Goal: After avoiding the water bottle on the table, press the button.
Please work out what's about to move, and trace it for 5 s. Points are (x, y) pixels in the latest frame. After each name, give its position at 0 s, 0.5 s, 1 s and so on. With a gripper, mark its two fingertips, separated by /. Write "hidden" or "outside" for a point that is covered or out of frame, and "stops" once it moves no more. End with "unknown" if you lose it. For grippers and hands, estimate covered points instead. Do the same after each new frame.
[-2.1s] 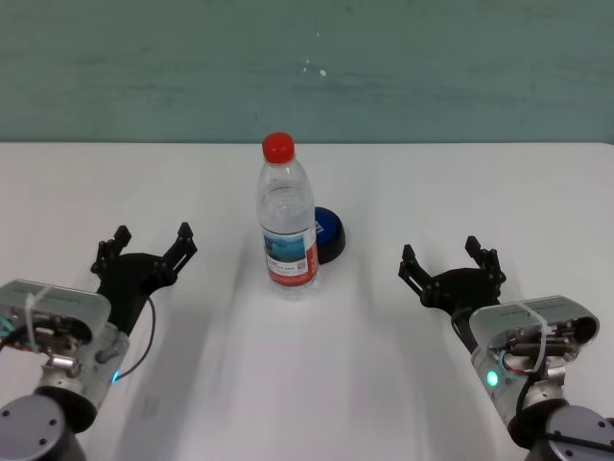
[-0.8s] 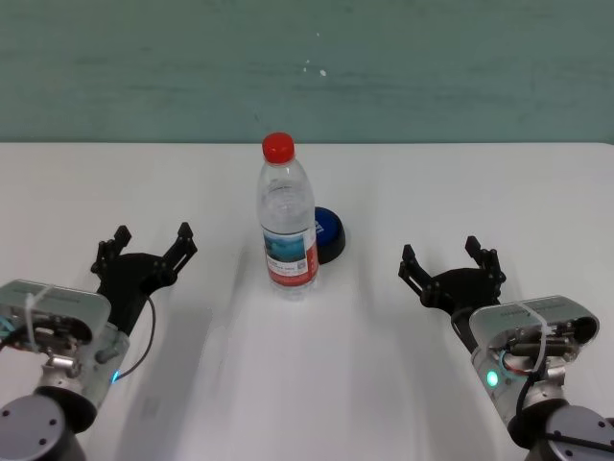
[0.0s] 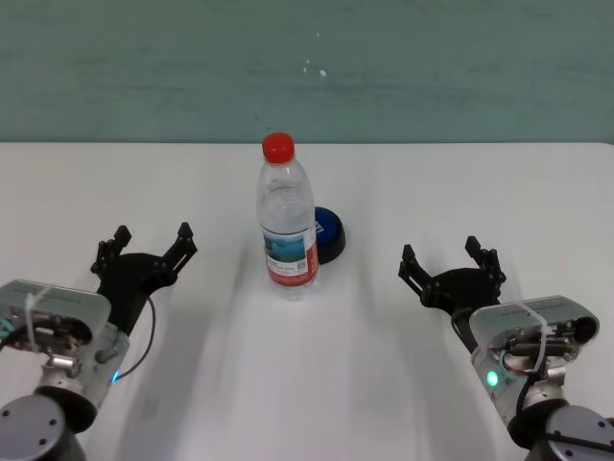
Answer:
robot's left gripper: (109, 218)/(171, 226) (109, 218)/(172, 226) (109, 219)/(172, 228) (105, 226)/(169, 236) (102, 235)/(167, 247) (109, 240)/(176, 255) (121, 242)/(188, 260) (131, 240)/(198, 259) (141, 239)/(207, 260) (151, 240)/(216, 263) (160, 238)/(224, 263)

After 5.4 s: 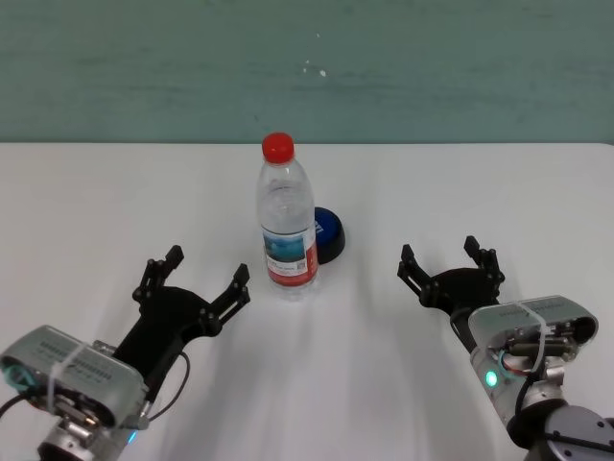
robot's left gripper: (167, 235)/(231, 262) (175, 232)/(238, 259) (180, 232)/(242, 259) (183, 232)/(246, 259) (185, 232)/(247, 259) (185, 232)/(247, 259) (186, 231)/(248, 259) (188, 231)/(249, 257) stops

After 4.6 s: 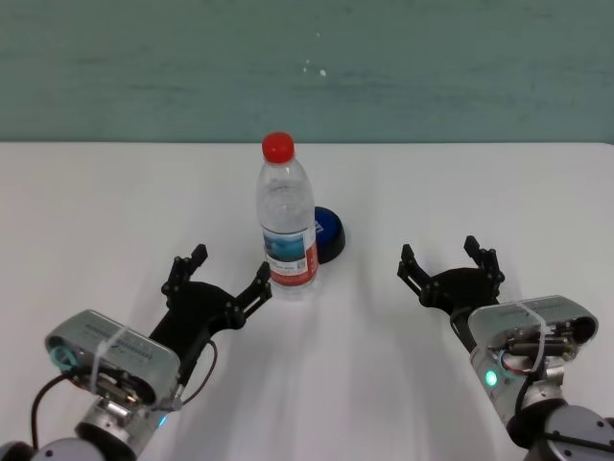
robot's left gripper: (192, 233)/(252, 259) (191, 234)/(252, 260) (181, 233)/(242, 259) (155, 229)/(217, 253) (129, 216)/(192, 237) (122, 200)/(185, 220) (128, 192)/(190, 212) (135, 185)/(196, 205) (142, 179)/(202, 200) (149, 175)/(209, 196) (157, 167)/(216, 190)

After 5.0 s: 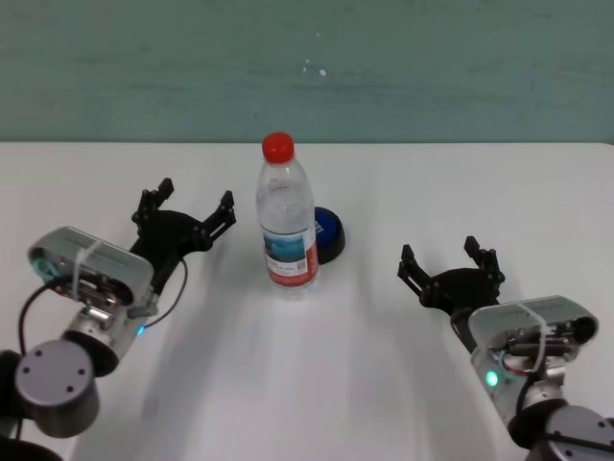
robot's left gripper: (157, 167)/(216, 190) (160, 163)/(218, 185) (164, 159)/(221, 181) (171, 157)/(227, 180) (177, 157)/(232, 181) stops

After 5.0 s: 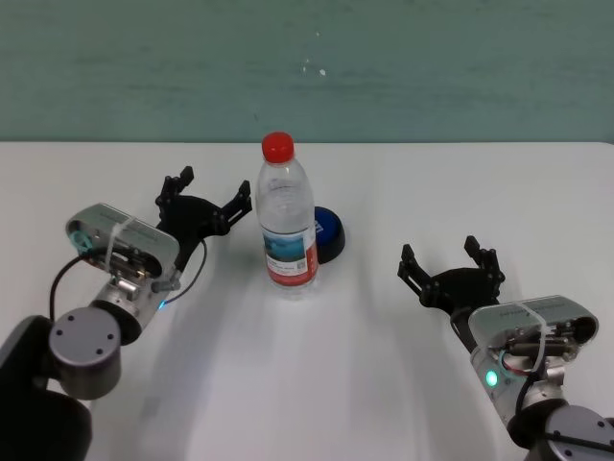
robot's left gripper: (177, 155)/(232, 178) (167, 152)/(222, 175) (146, 153)/(202, 174) (117, 157)/(176, 176) (94, 160)/(156, 176) (81, 165)/(144, 181) (78, 173)/(142, 188) (79, 180)/(144, 195) (83, 187)/(148, 204) (90, 195)/(155, 212) (102, 204)/(167, 223)

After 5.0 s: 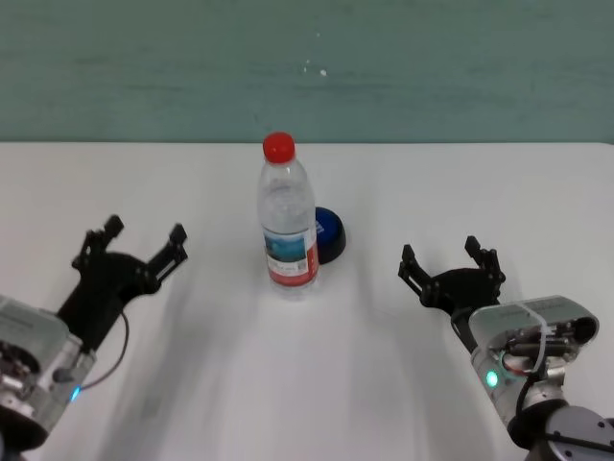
robot's left gripper: (102, 204)/(167, 223) (116, 212)/(180, 233) (131, 217)/(195, 240) (141, 222)/(205, 246) stops
robot's right gripper: (403, 240)/(463, 233) (403, 240)/(463, 233) (403, 240)/(462, 233) (403, 240)/(462, 233) (403, 240)/(462, 233) (403, 240)/(462, 233) (401, 235)/(460, 228) (402, 224)/(460, 215) (400, 217)/(458, 206) (400, 205)/(457, 194) (397, 193)/(453, 180)

